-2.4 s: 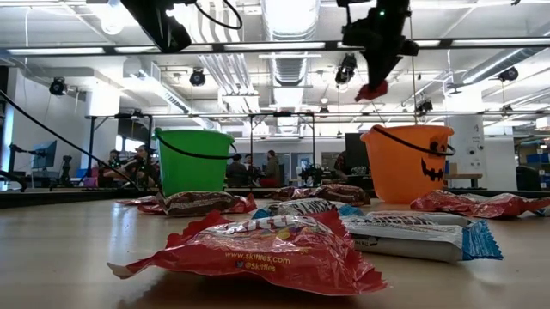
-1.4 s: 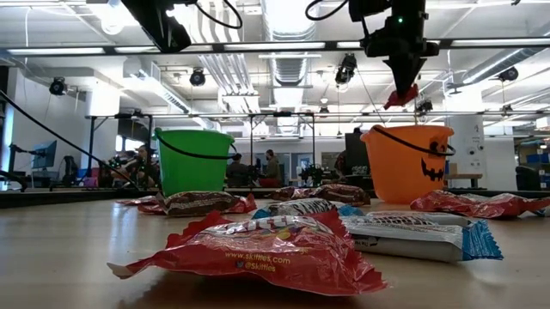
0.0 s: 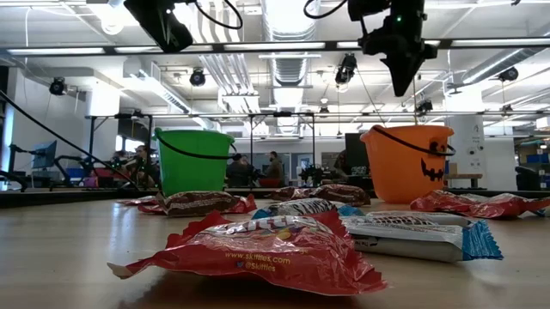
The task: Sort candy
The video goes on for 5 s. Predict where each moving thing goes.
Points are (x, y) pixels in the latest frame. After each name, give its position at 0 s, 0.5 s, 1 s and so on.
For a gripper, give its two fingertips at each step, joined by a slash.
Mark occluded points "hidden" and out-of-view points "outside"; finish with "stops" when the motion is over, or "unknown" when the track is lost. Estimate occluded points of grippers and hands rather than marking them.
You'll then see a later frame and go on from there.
robot's left gripper: (163, 45)/(163, 45) (162, 45)/(162, 45) (163, 46)/(163, 46) (163, 46)/(163, 46) (161, 46)/(161, 46) (156, 46)/(156, 46) (150, 51)/(150, 51) (148, 56)/(148, 56) (149, 66)/(149, 66) (150, 76)/(150, 76) (150, 82)/(150, 82)
robot's right gripper: (399, 96)/(399, 96) (369, 90)/(369, 90) (360, 91)/(360, 91) (340, 104)/(340, 104) (336, 108)/(336, 111) (336, 143)/(338, 144) (336, 155)/(339, 155) (329, 154)/(330, 154) (333, 154)/(329, 155) (332, 169)/(328, 169) (331, 168)/(327, 169)

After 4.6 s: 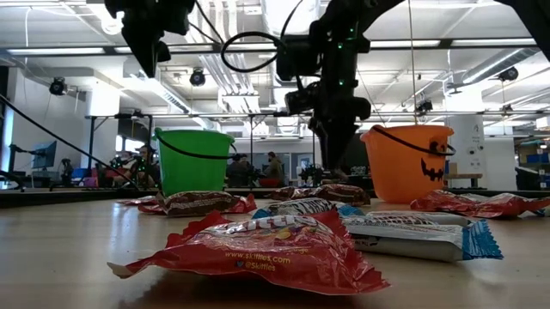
brown candy packet: (340, 195) (340, 195) (340, 195) (340, 195) (340, 195) (340, 195) (341, 195) (345, 196) stops
robot's left gripper: (150, 77)/(150, 77) (150, 82)/(150, 82) (152, 84)/(152, 84) (152, 84)/(152, 84) (152, 84)/(152, 84) (147, 89)/(147, 89) (147, 91)/(147, 91) (147, 91)/(147, 91) (145, 91)/(145, 91) (143, 91)/(143, 91) (128, 94)/(128, 94)
robot's right gripper: (330, 169)/(327, 169) (331, 168)/(327, 169) (330, 167)/(329, 170) (334, 167)/(333, 169) (333, 167)/(332, 169) (339, 172)/(337, 174) (335, 175)/(334, 178) (339, 200)/(339, 200) (339, 204)/(340, 205) (345, 209)/(345, 210) (345, 207)/(345, 207)

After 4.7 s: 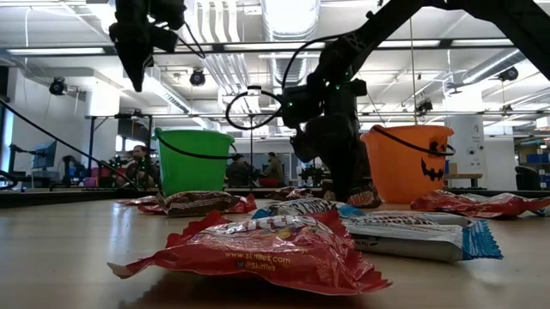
brown candy packet: (352, 199) (345, 199) (339, 198) (345, 190) (339, 175) (342, 122) (370, 59) (415, 2) hidden hidden hidden
robot's left gripper: (137, 92)/(137, 92) (124, 94)/(124, 94) (121, 95)/(121, 95) (122, 96)/(122, 96) (123, 96)/(123, 96) (129, 95)/(129, 95) (139, 88)/(139, 88) (143, 76)/(143, 76) (142, 66)/(142, 66) stops
robot's right gripper: (346, 208)/(347, 209) (343, 206)/(343, 207) (331, 205)/(331, 205) (341, 197)/(341, 197) (329, 174)/(329, 174) (337, 125)/(337, 126) (351, 60)/(351, 60) (408, 3)/(408, 3) outside outside outside

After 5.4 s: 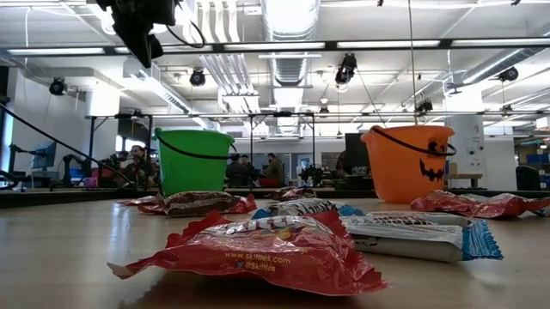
robot's left gripper: (148, 67)/(148, 67) (165, 75)/(165, 75) (164, 81)/(163, 75) (164, 86)/(160, 72) (152, 123)/(150, 110) (179, 121)/(189, 109) (164, 138)/(182, 131) (169, 184)/(188, 181) (163, 201)/(181, 202) (161, 213)/(174, 214) (166, 216)/(167, 216)
robot's right gripper: outside outside (517, 2)/(526, 13) (483, 13)/(492, 22) (451, 26)/(461, 33) (443, 31)/(447, 37) (446, 31)/(444, 37) stops

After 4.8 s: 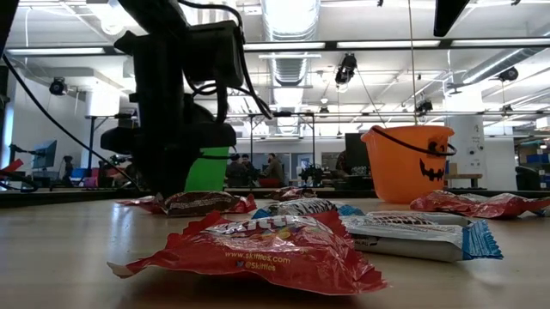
red candy packet: (170, 205) (172, 197) (179, 169) (214, 130) (242, 103) (265, 92) (284, 82) (301, 81) (318, 80) (288, 54) (276, 23)
robot's left gripper: (165, 216)/(169, 216) (174, 200)/(174, 200) (172, 172)/(172, 172) (217, 113)/(217, 113) (237, 107)/(237, 107) (262, 95)/(262, 95) (281, 86)/(281, 86) (312, 90)/(312, 90) (314, 83)/(314, 83) (284, 59)/(284, 59) (270, 25)/(270, 25)
robot's right gripper: (444, 32)/(441, 38) (444, 32)/(441, 37) (445, 31)/(441, 37) (456, 27)/(456, 35) (493, 4)/(497, 16) (490, 5)/(501, 16) (459, 13)/(476, 21) (472, 8)/(494, 17) (434, 25)/(454, 32) (401, 59)/(418, 60) (386, 63)/(390, 64)

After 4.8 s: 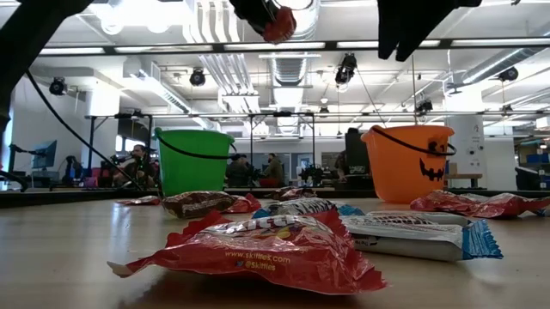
red candy packet: (279, 26) (272, 18) (270, 15) (270, 15) (270, 15) (269, 15) (269, 15) (269, 15) (271, 16) (276, 21) (278, 22)
robot's left gripper: (275, 32)/(275, 32) (267, 20)/(267, 20) (266, 20)/(266, 20) (267, 20)/(267, 20) (268, 20)/(268, 20) (266, 19)/(266, 19) (266, 19)/(266, 19) (266, 19)/(266, 19) (271, 23)/(271, 23) (273, 35)/(273, 35) (275, 28)/(275, 28)
robot's right gripper: (385, 60)/(399, 63) (356, 61)/(357, 61) (327, 7)/(328, 7) (322, 6)/(322, 6) (298, 12)/(299, 14) (297, 3)/(303, 11) (293, 3)/(297, 9) (297, 19)/(302, 27) outside/(302, 1) outside/(309, 11) outside/(302, 8)

